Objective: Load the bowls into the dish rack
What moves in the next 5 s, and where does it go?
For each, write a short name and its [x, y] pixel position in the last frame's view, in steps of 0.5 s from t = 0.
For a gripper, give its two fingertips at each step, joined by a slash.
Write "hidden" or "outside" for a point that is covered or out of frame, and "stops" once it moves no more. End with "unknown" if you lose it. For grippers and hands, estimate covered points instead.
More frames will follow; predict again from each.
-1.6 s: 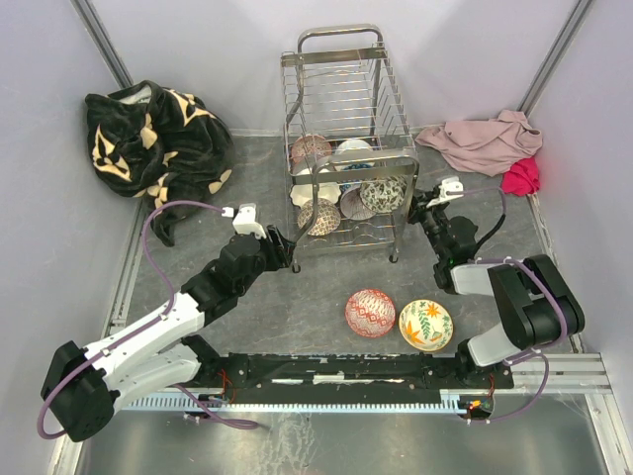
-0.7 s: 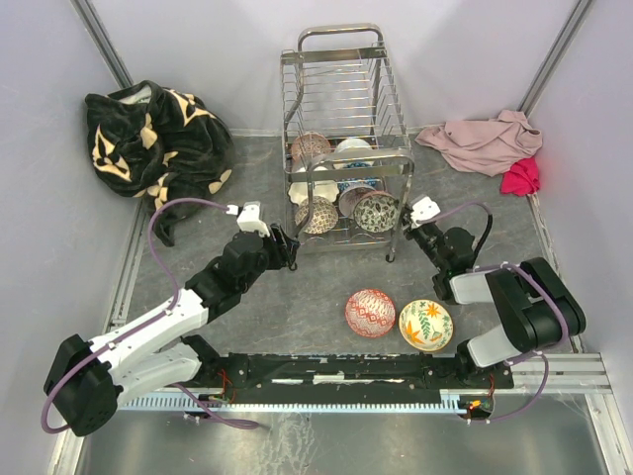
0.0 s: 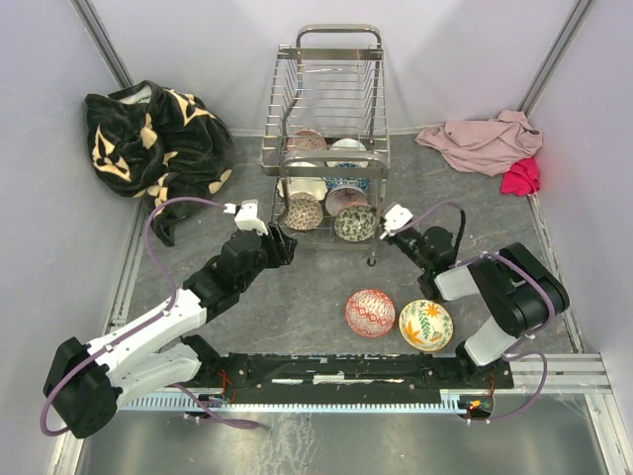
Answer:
metal dish rack: [326, 150] [315, 150] [303, 150] [301, 150] [299, 150] [297, 150] [296, 149] stops
pink bowl with dark leaf-patterned inside: [356, 223] [337, 224] [318, 224] [313, 224] [311, 222] [308, 221] [305, 218] [304, 217] [302, 215] stops
brown lattice-patterned bowl: [303, 211] [289, 208] [275, 206] [270, 205] [266, 203] [264, 202] [262, 200] [261, 199] stops
reddish patterned bowl: [307, 146] [302, 146] [298, 146] [297, 145] stops
white bowl: [347, 155] [342, 158] [337, 161] [336, 161] [335, 161] stops
cream scalloped bowl: [303, 182] [293, 181] [283, 180] [280, 180] [278, 179] [275, 179] [274, 177] stops
blue patterned bowl: [346, 179] [338, 181] [330, 184] [327, 184] [326, 184] [324, 184] [324, 183] stops
striped mauve bowl: [345, 201] [332, 203] [319, 205] [316, 205] [315, 205] [313, 204] [312, 203] stops
robot's left gripper: [278, 241]/[294, 240] [281, 241]/[296, 241] [287, 245]/[301, 244] [299, 238]/[303, 238] [301, 222]/[301, 222] [299, 219]/[299, 219] [304, 212]/[304, 212] [304, 210]/[304, 210] [302, 209]/[302, 209] [300, 207]/[300, 207] [298, 203]/[298, 203]
robot's right gripper: [371, 209]/[371, 209] [351, 212]/[351, 212] [333, 213]/[333, 213] [330, 214]/[330, 214] [325, 212]/[325, 212] [318, 211]/[318, 211] [316, 210]/[316, 210] [312, 209]/[312, 209] [307, 207]/[307, 207] [304, 206]/[304, 206] [299, 207]/[299, 207]

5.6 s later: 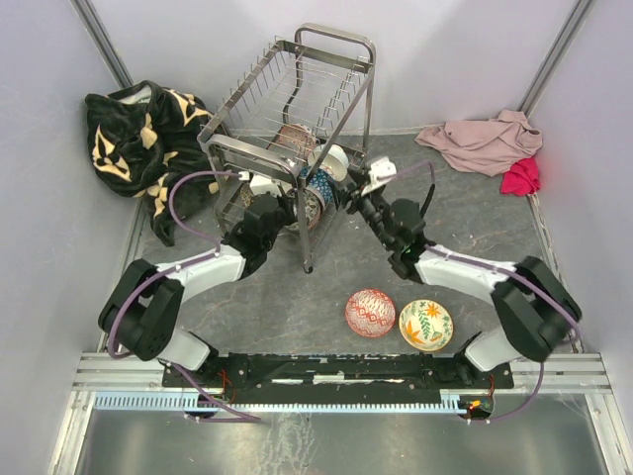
robot's left gripper: [291, 198]/[291, 198] [289, 212]/[303, 212] [301, 214]/[314, 217] [307, 211]/[320, 216] [309, 211]/[323, 216] [308, 220]/[319, 224] [315, 213]/[315, 213] [308, 215]/[308, 215] [303, 213]/[303, 213] [304, 213]/[304, 213] [312, 214]/[312, 214]
robot's right gripper: [328, 179]/[346, 169] [345, 208]/[368, 207] [351, 222]/[370, 222] [351, 226]/[370, 227] [349, 226]/[367, 227] [347, 229]/[364, 230] [346, 229]/[363, 231] [344, 231]/[360, 233] [339, 215]/[355, 215] stops

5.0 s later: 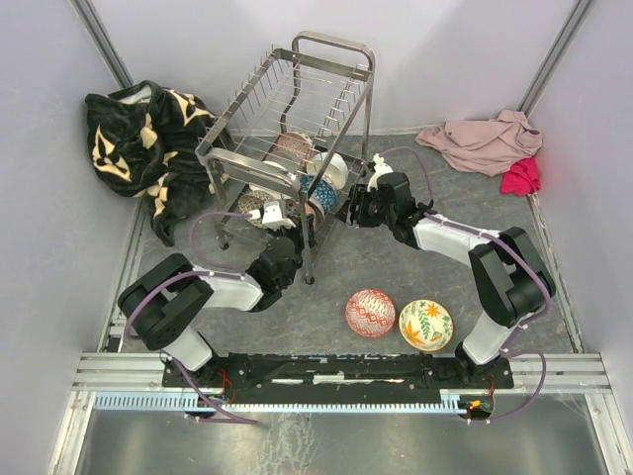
metal dish rack: [290, 158] [289, 163] [288, 170] [286, 174] [285, 175] [284, 176] [284, 177] [285, 176] [283, 178] [282, 179] [278, 181]
pink bowl with dark leaf-patterned inside: [298, 218] [298, 224] [299, 231] [297, 235] [296, 236] [296, 238] [296, 238] [296, 238] [294, 240] [291, 241] [284, 242]
brown lattice-patterned bowl: [256, 207] [256, 212] [254, 220] [252, 222] [251, 224] [250, 225] [250, 225] [250, 225] [250, 226] [249, 228] [244, 230]
reddish patterned bowl: [294, 149] [294, 154] [295, 159] [295, 163] [295, 164] [295, 165] stops
white bowl: [328, 170] [329, 175] [329, 182] [328, 187] [328, 189] [328, 190] [328, 191] [328, 191] [327, 192] [326, 193] [324, 196]
cream scalloped bowl: [270, 180] [270, 185] [270, 191] [269, 194] [268, 196] [267, 197] [267, 197] [267, 197] [267, 199] stops
blue patterned bowl: [316, 193] [317, 198] [317, 205] [315, 209] [314, 211] [314, 213] [314, 213] [314, 213] [312, 214] [310, 216] [308, 219]
striped mauve bowl: [306, 211] [306, 216] [306, 223] [303, 227] [302, 229] [302, 231] [302, 231] [302, 231] [301, 232] [299, 233] [296, 235]
robot's left gripper: [312, 214]/[312, 214] [313, 219]/[313, 219] [314, 231]/[314, 231] [312, 238]/[312, 238] [312, 238]/[312, 238] [309, 240]/[309, 240] [309, 241]/[309, 241] [308, 241]/[308, 241] [306, 242]/[306, 242] [299, 241]/[299, 241] [292, 243]/[292, 243]
robot's right gripper: [337, 215]/[352, 215] [335, 212]/[349, 213] [339, 216]/[353, 215] [328, 243]/[337, 227] [279, 283]/[291, 262] [284, 264]/[303, 247] [271, 245]/[291, 228] [279, 241]/[282, 238] [277, 248]/[282, 242] [273, 248]/[279, 241] [266, 250]/[272, 244]

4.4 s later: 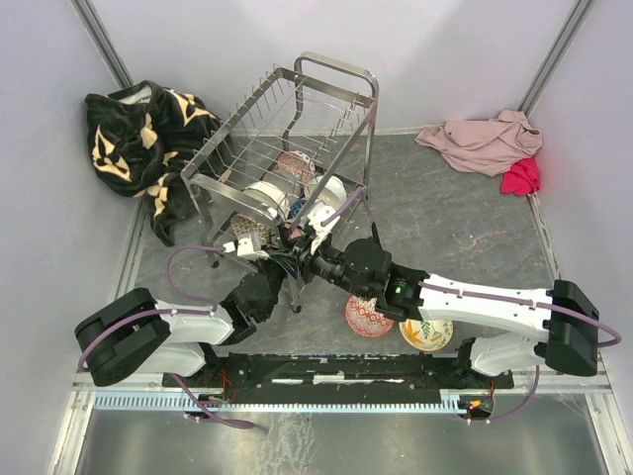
metal dish rack: [282, 179] [279, 181] [277, 183] [275, 184] [273, 185] [272, 186] [271, 187] [272, 187] [273, 188] [280, 185] [287, 182]
pink bowl with dark leaf-patterned inside: [292, 240] [285, 242] [280, 244] [277, 246] [273, 248] [271, 249] [270, 250] [270, 250] [272, 250] [284, 246] [298, 243]
brown lattice-patterned bowl: [249, 228] [245, 230] [242, 232] [240, 234] [238, 234] [237, 235] [236, 235] [236, 236] [238, 237] [244, 234] [253, 232]
white bowl: [326, 193] [324, 196] [323, 199] [322, 201] [320, 202] [319, 204] [319, 204] [319, 205] [320, 206] [325, 200] [329, 194]
cream scalloped bowl: [266, 200] [263, 201] [261, 204] [259, 205] [257, 206] [256, 206] [255, 207] [255, 208] [256, 209] [262, 206] [268, 203]
blue patterned bowl: [311, 216] [308, 219] [307, 222] [306, 224] [304, 226] [303, 227] [302, 228] [302, 229] [304, 229] [310, 223] [316, 218]
striped mauve bowl: [300, 233] [297, 235] [294, 237] [293, 239] [290, 241] [289, 242] [288, 243] [289, 243] [290, 243] [298, 239] [305, 235]
robot's left gripper: [300, 241]/[300, 241] [293, 243]/[293, 243] [287, 250]/[287, 250] [285, 252]/[285, 252] [284, 252]/[284, 252] [277, 257]/[277, 257] [277, 259]/[278, 257] [276, 263]/[279, 259] [276, 267]/[281, 261] [294, 264]/[302, 258] [313, 254]/[326, 249]
robot's right gripper: [274, 247]/[280, 241] [267, 249]/[273, 243] [260, 257]/[265, 250] [257, 259]/[262, 251] [254, 257]/[261, 249] [247, 261]/[255, 253] [247, 261]/[254, 253] [245, 263]/[253, 255] [245, 265]/[253, 256] [268, 256]/[275, 248] [300, 243]/[306, 236]

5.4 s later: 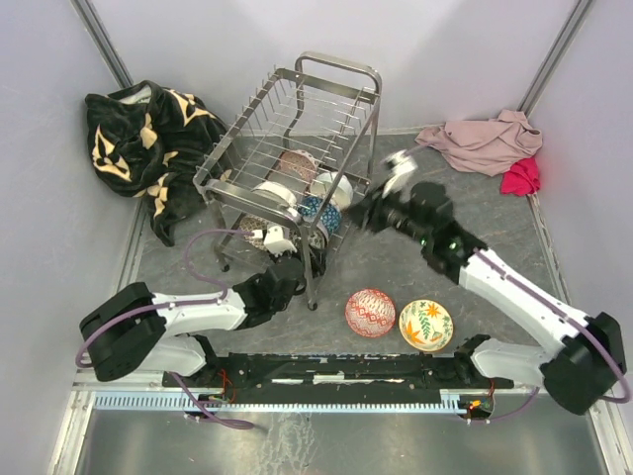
metal dish rack: [292, 180] [291, 186] [291, 191] [289, 190] [288, 189] [287, 189] [286, 189] [288, 190] [288, 190] [294, 189] [309, 180]
pink bowl with dark leaf-patterned inside: [308, 240] [307, 246] [306, 252] [303, 252] [299, 252] [291, 251] [282, 250] [265, 247] [262, 249] [271, 258] [312, 252]
brown lattice-patterned bowl: [259, 231] [257, 234] [254, 237] [252, 237] [248, 236] [246, 235] [245, 235] [244, 236] [245, 237] [256, 238] [272, 235]
white bowl: [332, 190] [332, 196] [332, 203] [331, 203] [330, 203] [330, 203] [329, 203] [331, 203] [331, 203] [335, 200] [342, 189]
blue patterned bowl: [320, 214] [319, 220] [318, 227] [316, 226] [315, 225] [313, 225] [313, 225] [314, 226] [315, 226] [320, 223] [331, 213]
striped mauve bowl: [311, 233] [309, 238] [307, 244] [304, 244] [302, 243] [300, 243] [300, 243] [302, 244] [302, 244] [306, 244] [317, 238]
robot's left gripper: [309, 256]/[326, 252] [303, 267]/[329, 264] [305, 268]/[323, 268] [310, 262]/[316, 262] [305, 261]/[309, 261] [303, 261]/[307, 261] [300, 257]/[303, 257] [278, 252]/[281, 251] [281, 260]/[282, 260] [278, 271]/[279, 271] [287, 286]/[289, 287]
robot's right gripper: [342, 211]/[350, 208] [377, 208]/[383, 207] [342, 253]/[349, 249] [291, 289]/[300, 277] [283, 273]/[294, 262] [266, 259]/[274, 252] [268, 256]/[275, 250] [274, 256]/[280, 251] [274, 255]/[281, 250] [285, 254]/[292, 248] [315, 239]/[322, 234]

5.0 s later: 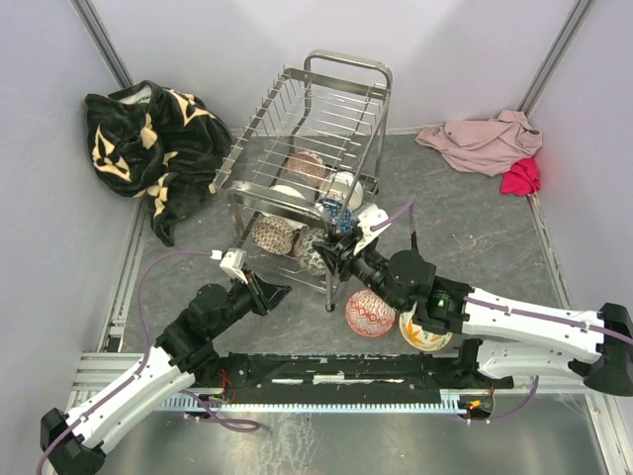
metal dish rack: [310, 179] [316, 170] [319, 169] [319, 169] [319, 169] [319, 169] [319, 169] [319, 169] [319, 169] [327, 171] [331, 172]
pink bowl with dark leaf-patterned inside: [314, 251] [324, 233] [332, 233] [333, 233] [333, 233] [333, 233] [332, 233] [332, 233] [327, 239] [339, 237] [351, 224]
brown lattice-patterned bowl: [273, 235] [282, 227] [287, 227] [287, 227] [287, 227] [287, 227] [287, 227] [287, 227] [287, 227] [297, 231] [302, 233]
white bowl: [342, 189] [345, 180] [347, 178] [347, 178] [347, 178] [347, 178] [347, 178] [347, 178] [347, 178] [352, 177] [354, 177]
cream scalloped bowl: [285, 204] [291, 200] [295, 200] [295, 200] [295, 200] [295, 200] [295, 200] [295, 200] [295, 200] [303, 203] [306, 205]
blue patterned bowl: [331, 213] [339, 202] [340, 199] [340, 199] [340, 199] [340, 199] [340, 199] [340, 199] [340, 199] [348, 199] [351, 199]
striped mauve bowl: [318, 237] [328, 227] [334, 225] [334, 225] [334, 225] [334, 225] [334, 225] [334, 225] [330, 232] [340, 232] [346, 229]
robot's left gripper: [288, 286]/[289, 287] [286, 284]/[288, 284] [266, 275]/[268, 275] [261, 272]/[263, 271] stops
robot's right gripper: [316, 238]/[323, 233] [329, 224]/[336, 219] [345, 228]/[359, 218] [382, 247]/[399, 235] [378, 228]/[396, 227] [339, 234]/[351, 233] [317, 246]/[329, 242] [319, 245]/[321, 244] [318, 249]/[318, 249] [330, 239]/[330, 239] [347, 217]/[347, 217]

